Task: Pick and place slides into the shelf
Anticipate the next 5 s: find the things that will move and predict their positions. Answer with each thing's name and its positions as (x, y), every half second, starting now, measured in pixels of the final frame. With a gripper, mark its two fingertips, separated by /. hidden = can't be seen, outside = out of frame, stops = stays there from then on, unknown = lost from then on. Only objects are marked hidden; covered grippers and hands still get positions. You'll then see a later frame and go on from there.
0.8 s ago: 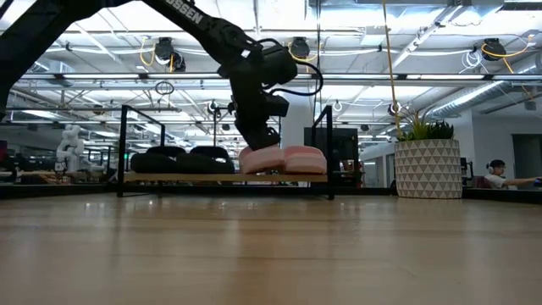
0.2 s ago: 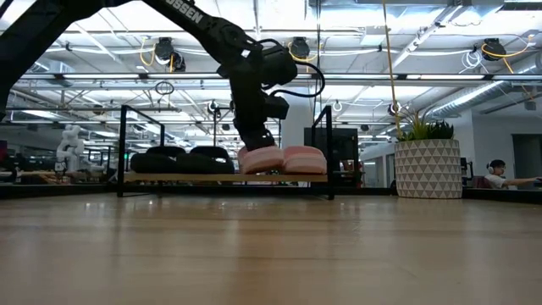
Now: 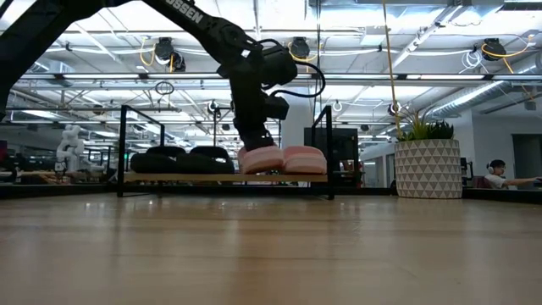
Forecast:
robot's left gripper: (254, 153)/(254, 153) (254, 152)/(254, 152) (255, 152)/(255, 152) (255, 152)/(256, 154) (256, 149)/(260, 158) (254, 117)/(259, 132) outside outside outside (97, 10)/outside (108, 43)/(81, 4)
robot's right gripper: outside outside outside outside outside outside outside outside outside outside (426, 36)/(425, 44)

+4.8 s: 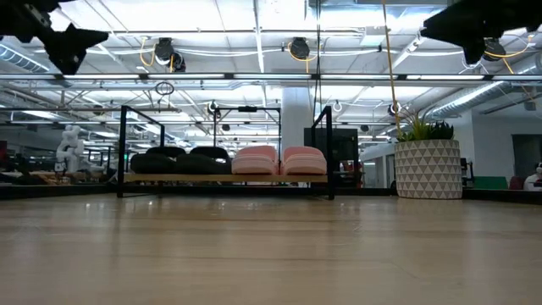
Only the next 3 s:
robot's left gripper: (106, 31)/outside (109, 44)/(81, 8) (108, 60)/(84, 26) (103, 87)/(86, 56) stops
robot's right gripper: (419, 22)/(418, 30) (434, 46)/(431, 56) (434, 94)/(431, 103) (433, 91)/(429, 99) (431, 87)/(428, 95) stops

